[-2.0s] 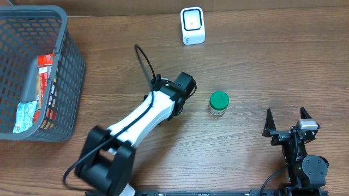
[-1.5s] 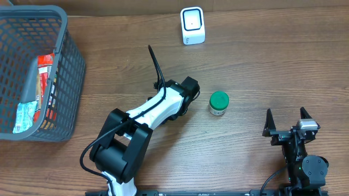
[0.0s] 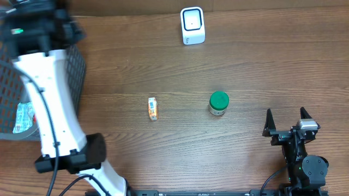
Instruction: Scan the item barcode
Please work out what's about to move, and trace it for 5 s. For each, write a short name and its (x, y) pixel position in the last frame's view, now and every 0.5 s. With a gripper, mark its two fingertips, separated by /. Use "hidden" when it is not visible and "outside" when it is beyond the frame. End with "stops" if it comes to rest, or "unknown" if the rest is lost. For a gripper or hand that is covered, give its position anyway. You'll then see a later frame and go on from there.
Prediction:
spaghetti pack with orange ends: (45, 90) (45, 90) (45, 90) (45, 90) (45, 88) (47, 87) (47, 87) (46, 87) (46, 87) (28, 57) (87, 62)
thin red stick packet: hidden hidden (44, 84) hidden hidden hidden hidden hidden hidden (32, 76) (87, 76)
robot's left gripper: (35, 53)/(66, 34) outside/(12, 60) (25, 92)/(46, 75) (39, 94)/(60, 83) (40, 92)/(57, 84) (42, 88)/(66, 80) (36, 85)/(60, 77) (45, 87)/(57, 83) (49, 86)/(53, 84) (18, 57)/(23, 55) outside

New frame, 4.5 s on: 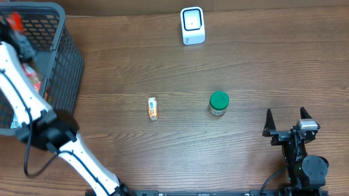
spaghetti pack with orange ends: (28, 57) (87, 62) (145, 68) (173, 78) (181, 91) (189, 104) (192, 109) stops
thin red stick packet: (32, 76) (87, 76) (143, 76) (173, 81) (187, 89) (201, 97) (206, 100) stops
robot's left gripper: (18, 57)/(23, 55) outside (129, 50)/(131, 49) (189, 89)/(191, 89) (189, 98)/(194, 97) (174, 97)/(192, 96) (132, 48)/(162, 41) (2, 81)/(25, 53) (2, 114)/(20, 89) (13, 115)/(28, 93) (21, 116)/(38, 97)

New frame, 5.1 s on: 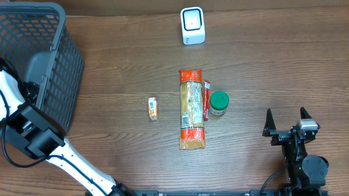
teal pouch: hidden hidden (40, 105) (44, 97) (45, 98) (44, 98) (48, 96) (48, 89) (35, 58) (111, 40) (173, 91)
robot's left gripper: (23, 117)/(40, 98) (35, 112)/(45, 102) (44, 101)/(57, 87) (37, 100)/(57, 86) (41, 88)/(65, 79) (35, 100)/(59, 92) (46, 100)/(55, 96) (56, 96)/(58, 94) (26, 60)/(28, 58) (110, 28)/(112, 28) (180, 89)/(182, 89)

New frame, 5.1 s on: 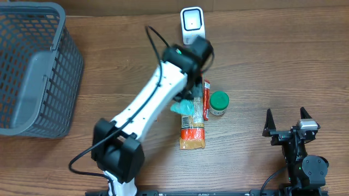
teal pouch: (184, 105) (179, 117) (171, 115) stops
robot's left gripper: (185, 97)/(186, 97) (176, 112)/(179, 112) (168, 111)/(187, 108) (129, 81)/(144, 75) (87, 82)/(92, 80) (74, 88)/(104, 74) stops
robot's right gripper: (269, 110)/(300, 108) (269, 110)/(300, 108) (269, 110)/(300, 108) (269, 110)/(300, 108) (269, 110)/(300, 108) (269, 110)/(300, 108) (267, 111)/(299, 107) (266, 113)/(297, 108) (298, 117)/(339, 112) (275, 105)/(293, 104) (249, 99)/(271, 100)

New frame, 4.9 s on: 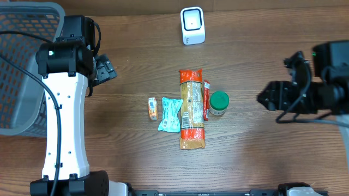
robot's right gripper: (257, 99)/(277, 100) (228, 101)/(256, 103) (212, 103)/(240, 106) (206, 102)/(232, 103) (205, 102)/(231, 101) (204, 101)/(230, 98) (205, 100)/(231, 97) (205, 100)/(231, 97) (207, 105)/(232, 102) (210, 105)/(228, 103) (215, 106)/(231, 101)

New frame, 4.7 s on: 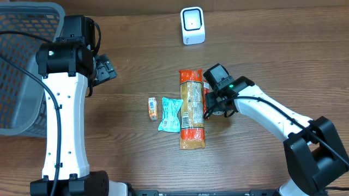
jar with green lid: (219, 103) (224, 102) (226, 102) (232, 102) stops
robot's right gripper: (211, 105)/(228, 102) (216, 106)/(237, 99) (216, 105)/(241, 100) (220, 103)/(244, 101) (219, 103)/(244, 100) (220, 102)/(243, 100) (222, 100)/(240, 101) (221, 105)/(243, 99) (223, 105)/(241, 102) (220, 106)/(244, 99) (224, 106)/(243, 106)

